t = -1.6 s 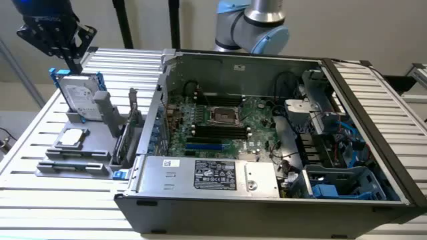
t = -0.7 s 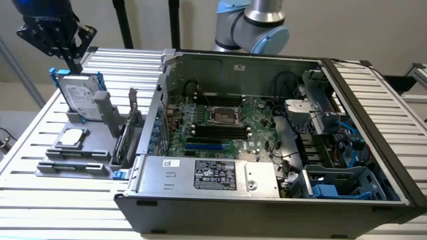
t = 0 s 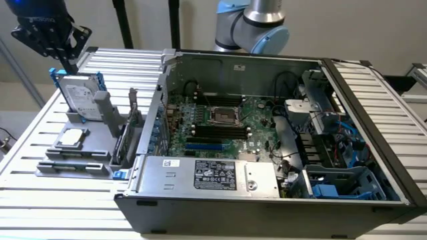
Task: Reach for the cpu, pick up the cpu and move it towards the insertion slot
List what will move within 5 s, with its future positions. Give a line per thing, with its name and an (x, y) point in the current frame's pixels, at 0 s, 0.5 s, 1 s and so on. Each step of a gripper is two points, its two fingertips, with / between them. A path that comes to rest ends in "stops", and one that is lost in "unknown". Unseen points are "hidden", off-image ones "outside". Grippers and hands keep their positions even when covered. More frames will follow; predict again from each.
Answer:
gripper: (73, 73)/(73, 73) (62, 76)/(62, 76) (52, 80)/(52, 80) (44, 83)/(43, 83) (40, 84)/(40, 84) (42, 84)/(38, 84) (47, 84)/(32, 84) (53, 85)/(27, 84) (56, 88)/(31, 87) (58, 92)/(34, 91) (61, 95)/(37, 94)

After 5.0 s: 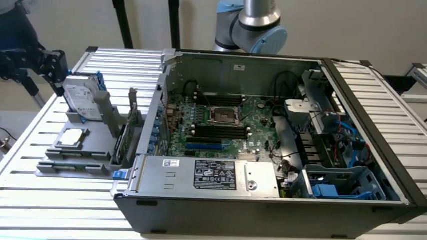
gripper: (61, 95)/(37, 94) (63, 98)/(39, 97) (66, 101)/(42, 100) (68, 104)/(44, 104) (69, 107)/(46, 106) (71, 110)/(48, 109) (73, 113)/(50, 112) (74, 115)/(52, 115) (75, 118)/(54, 118) (77, 121)/(54, 121) (78, 125)/(54, 125)

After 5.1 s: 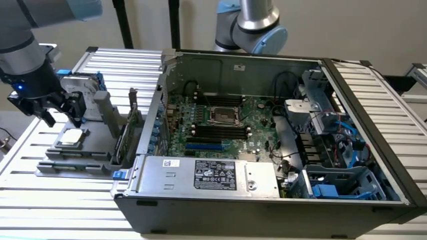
gripper: (78, 126)/(54, 126) (79, 130)/(55, 129) (80, 132)/(56, 131) (80, 134)/(57, 133) (81, 135)/(58, 134) (81, 136)/(58, 134) stops

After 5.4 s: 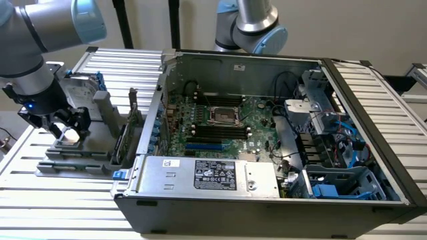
square silver CPU: (71, 137) (71, 137) (71, 137) (71, 137) (71, 137) (71, 137) (71, 137) (71, 137) (69, 134) (66, 130) (62, 124)
gripper: (84, 138)/(61, 137) (84, 137)/(61, 137) (84, 137)/(61, 136) (84, 137)/(61, 136) (84, 137)/(61, 136) (82, 137)/(63, 137) (82, 138)/(63, 137) (82, 138)/(64, 137) (80, 136)/(62, 135) (77, 131)/(59, 130) (74, 125)/(54, 124)

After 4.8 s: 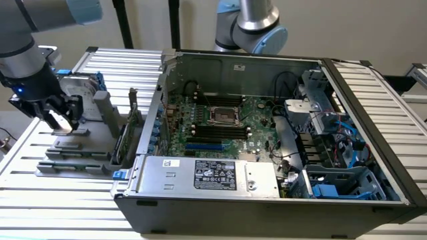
square silver CPU: (63, 127) (59, 120) (55, 114) (51, 107) (54, 100) (58, 94) (66, 89) (75, 84) (84, 80) (93, 76) (105, 75)
gripper: (75, 127)/(56, 127) (71, 121)/(52, 121) (68, 115)/(47, 114) (64, 108)/(43, 107) (65, 101)/(43, 100) (71, 94)/(49, 93) (79, 87)/(56, 86) (88, 82)/(65, 81) (98, 79)/(75, 78) (109, 77)/(85, 75) (120, 76)/(96, 75)

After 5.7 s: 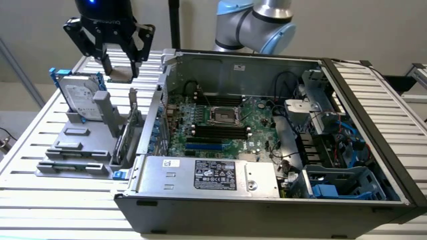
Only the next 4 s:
square silver CPU: (121, 75) (133, 74) (145, 74) (157, 74) (169, 74) (181, 74) (194, 75) (207, 75) (217, 77)
gripper: (136, 76)/(113, 74) (148, 76)/(125, 74) (160, 76)/(136, 74) (171, 76)/(148, 74) (183, 76)/(160, 74) (194, 76)/(171, 74) (208, 77)/(185, 75) (219, 78)/(197, 76) (228, 79)/(206, 77)

